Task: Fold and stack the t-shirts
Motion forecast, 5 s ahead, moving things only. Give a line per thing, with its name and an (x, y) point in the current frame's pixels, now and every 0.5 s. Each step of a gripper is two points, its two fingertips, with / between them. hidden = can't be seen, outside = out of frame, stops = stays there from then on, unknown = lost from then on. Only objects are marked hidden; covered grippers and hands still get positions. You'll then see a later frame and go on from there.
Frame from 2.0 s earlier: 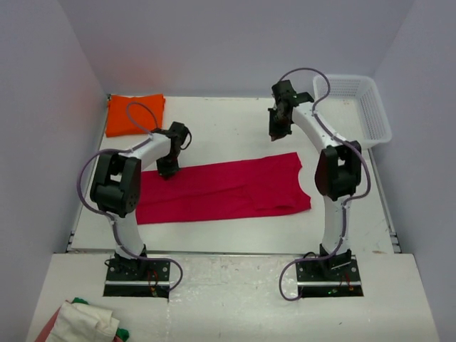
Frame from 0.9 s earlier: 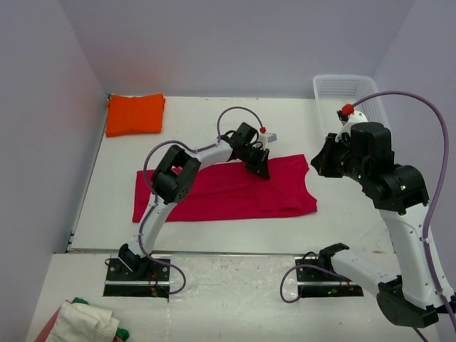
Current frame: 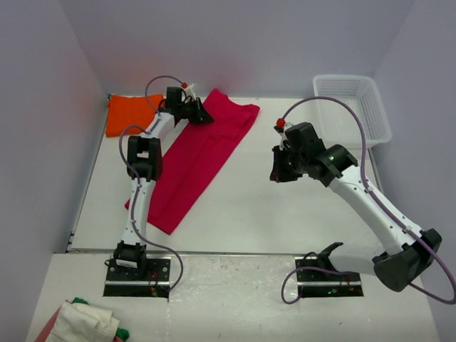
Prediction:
red t-shirt: (197, 160) (197, 160) (197, 160) (197, 160) (202, 162) (211, 162) (219, 162) (222, 166) (223, 169) (225, 165) (225, 163)
robot's left gripper: (214, 121)/(214, 121) (207, 63)/(222, 64) (167, 112)/(167, 112) (162, 124)/(162, 124) (160, 125)/(160, 125) (173, 139)/(173, 139) (187, 148)/(187, 148) (216, 154)/(216, 154) (228, 148)/(228, 148) (234, 139)/(234, 139) (225, 136)/(225, 136)
robot's right gripper: (271, 177)/(271, 177) (228, 186)/(228, 186) (181, 199)/(181, 199) (174, 218)/(174, 218) (194, 223)/(194, 223) (225, 218)/(225, 218) (242, 218)/(242, 218) (243, 226)/(243, 226) (243, 227)/(243, 227) (245, 225)/(245, 225) (251, 220)/(251, 220)

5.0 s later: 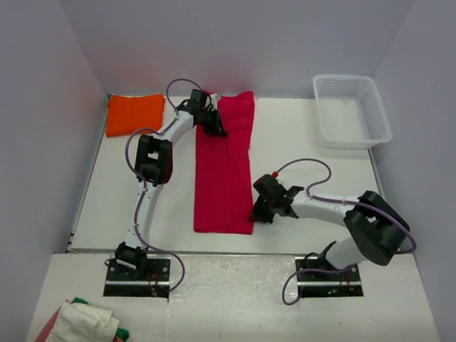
robot's left gripper: (225, 136)/(225, 136) (232, 137)/(232, 137) (233, 131)/(235, 130) (194, 150)/(201, 149) (187, 203)/(194, 203) (195, 221)/(203, 221) (192, 229)/(200, 228) (191, 230)/(199, 230) (196, 231)/(201, 231) (198, 232)/(198, 232) (197, 232)/(197, 232)
robot's right gripper: (250, 220)/(250, 220) (252, 229)/(252, 229) (254, 221)/(257, 221) (256, 219)/(273, 221) (248, 231)/(267, 234) (245, 231)/(263, 234) (245, 231)/(264, 234) (244, 230)/(262, 233) (241, 229)/(260, 234) (240, 229)/(254, 233) (242, 232)/(253, 238)

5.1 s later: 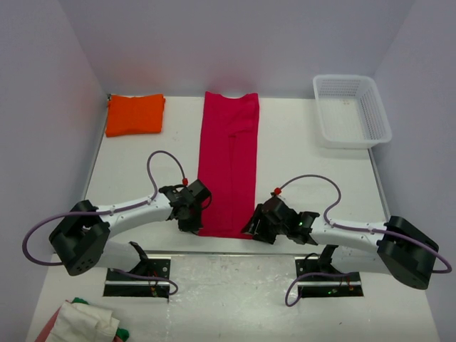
red t-shirt: (227, 165) (227, 167) (227, 168) (226, 171) (227, 174) (230, 177) (230, 181) (229, 185) (228, 177) (228, 165) (229, 160)
robot's left gripper: (197, 232)/(197, 232) (196, 233)/(196, 233) (195, 234)/(195, 234) (193, 239)/(193, 239) (193, 241)/(193, 241) (199, 246)/(199, 246) (205, 254)/(205, 254) (203, 261)/(203, 261) (203, 258)/(203, 258) (208, 200)/(208, 200) (204, 170)/(204, 170)
robot's right gripper: (242, 232)/(253, 238) (243, 233)/(249, 237) (248, 237)/(248, 237) (251, 237)/(251, 237) (252, 242)/(252, 242) (259, 242)/(259, 242) (260, 246)/(260, 246) (259, 246)/(259, 246) (260, 247)/(260, 247) (259, 208)/(259, 208) (255, 171)/(255, 171)

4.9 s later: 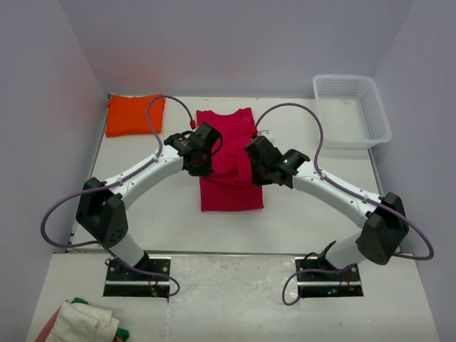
robot's left gripper: (206, 175)/(206, 175) (205, 160)/(205, 160) (204, 157)/(205, 157) (194, 141)/(205, 141) (215, 167)/(215, 167) (208, 151)/(208, 151) (204, 155)/(207, 155) (204, 150)/(207, 149) (205, 152)/(205, 152) (202, 147)/(202, 147) (196, 150)/(196, 150)
robot's right gripper: (257, 179)/(257, 179) (251, 158)/(251, 158) (251, 157)/(251, 157) (253, 137)/(269, 134) (260, 162)/(260, 162) (256, 164)/(259, 163) (253, 165)/(264, 164) (252, 166)/(266, 165) (253, 167)/(267, 166) (252, 167)/(266, 166) (256, 165)/(260, 165)

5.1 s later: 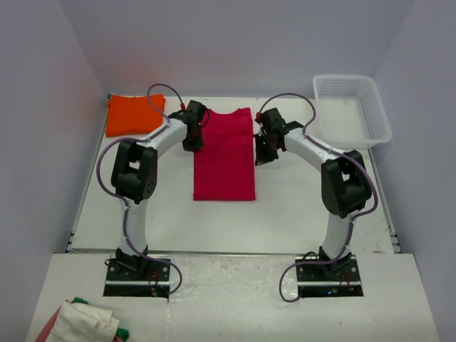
red t-shirt: (224, 155) (224, 155) (224, 155) (223, 155) (223, 155) (223, 155) (223, 155) (223, 155) (223, 155) (223, 162) (229, 176)
robot's left gripper: (196, 151)/(196, 151) (196, 153)/(196, 153) (197, 151)/(197, 151) (190, 152)/(197, 151) (188, 148)/(201, 146) (192, 178)/(192, 178) (197, 184)/(197, 184) (198, 191)/(198, 191) (198, 196)/(198, 196) (201, 207)/(201, 207) (205, 220)/(205, 220)
robot's right gripper: (257, 164)/(257, 164) (250, 177)/(250, 177) (249, 180)/(249, 180) (249, 185)/(249, 185) (245, 172)/(245, 172) (237, 157)/(237, 157) (244, 161)/(244, 161) (245, 163)/(245, 163) (248, 164)/(248, 164) (250, 165)/(250, 165) (256, 182)/(256, 182)

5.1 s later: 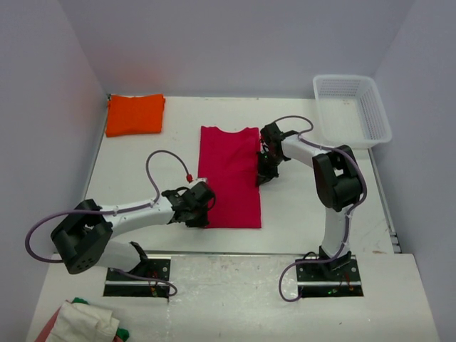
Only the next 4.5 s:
red t-shirt: (230, 179) (228, 187) stops
robot's left gripper: (205, 225)/(205, 225) (201, 243)/(201, 243) (207, 221)/(208, 221) (187, 213)/(196, 213) (191, 215)/(199, 215) (190, 215)/(199, 215) (186, 218)/(197, 217) (184, 219)/(197, 218) (183, 233)/(201, 230) (195, 233)/(205, 230)
robot's right gripper: (257, 185)/(257, 185) (256, 194)/(256, 194) (251, 178)/(262, 177) (261, 220)/(280, 221) (254, 244)/(270, 247) (247, 237)/(257, 240) (254, 238)/(257, 240) stops

